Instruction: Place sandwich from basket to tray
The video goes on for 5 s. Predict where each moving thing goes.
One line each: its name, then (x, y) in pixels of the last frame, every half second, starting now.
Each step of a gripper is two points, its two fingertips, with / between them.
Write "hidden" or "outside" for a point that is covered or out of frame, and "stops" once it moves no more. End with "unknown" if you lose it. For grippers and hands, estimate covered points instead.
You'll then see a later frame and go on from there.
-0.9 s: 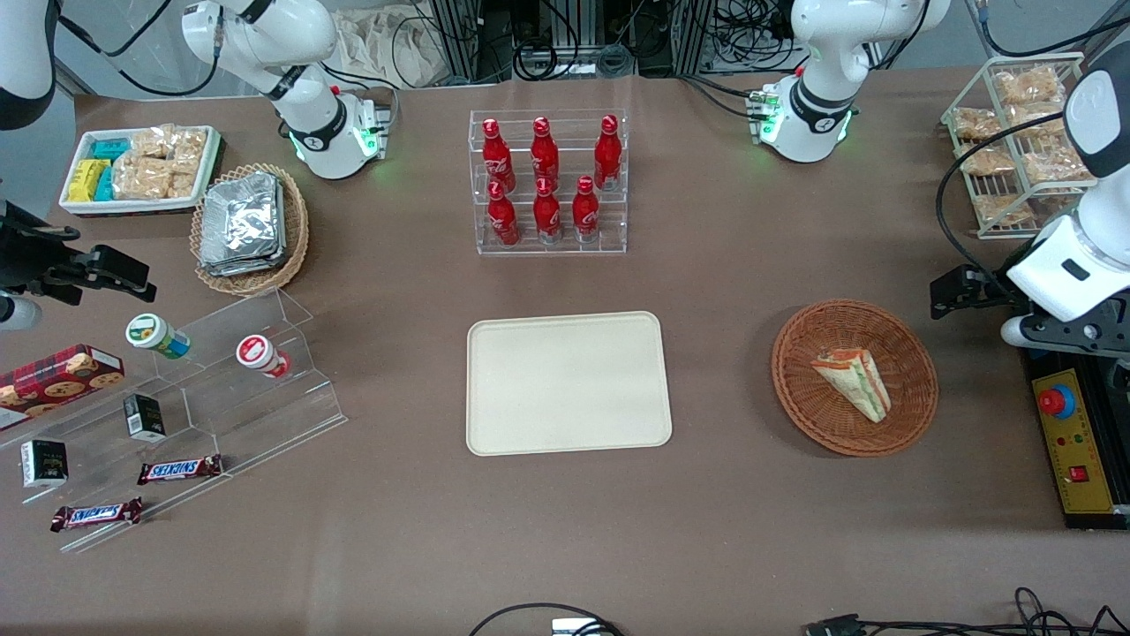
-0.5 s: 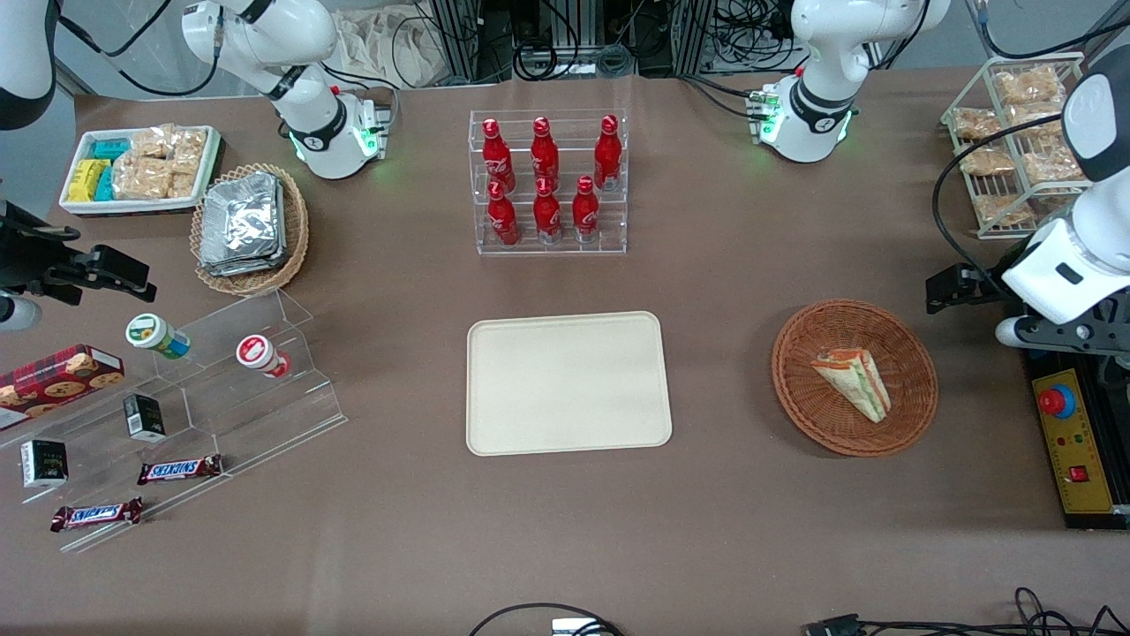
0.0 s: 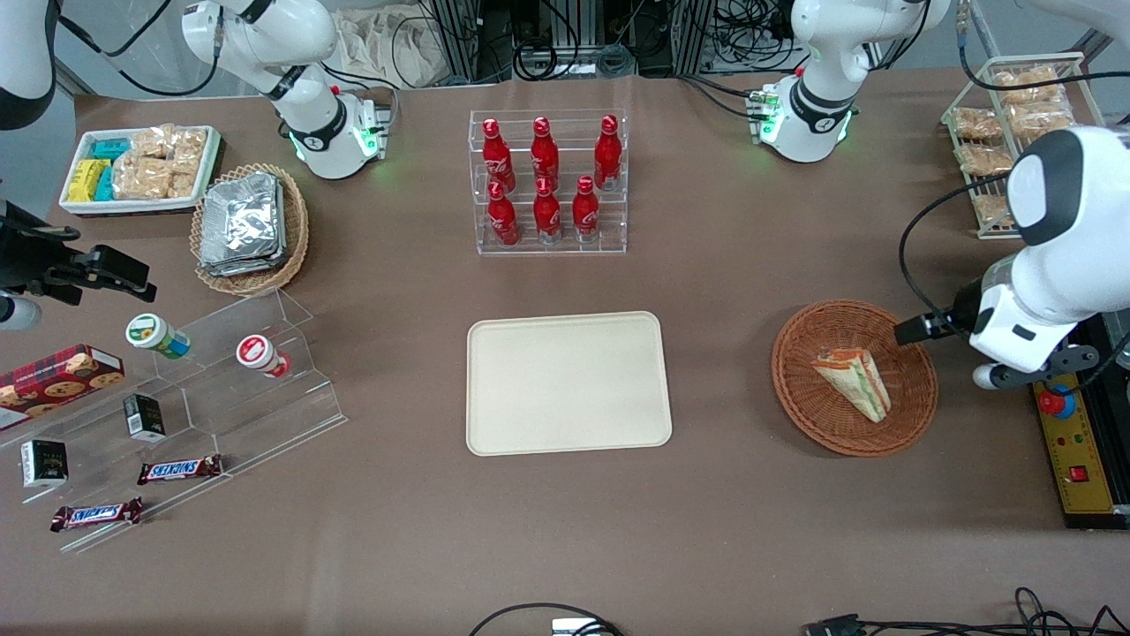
wrapped triangular sandwich: (853, 382) (853, 382) (853, 382) (837, 377) (802, 366) (767, 355) hidden hidden hidden (630, 390) (630, 390)
gripper: (899, 340)/(956, 324) (869, 373)/(901, 338) (850, 381)/(879, 345) (845, 372)/(863, 350) (868, 361)/(880, 350) (808, 330)/(818, 325) (662, 349)/(672, 348) (632, 368)/(640, 367) (616, 374)/(652, 368) (637, 342)/(690, 337) (718, 299)/(774, 296)

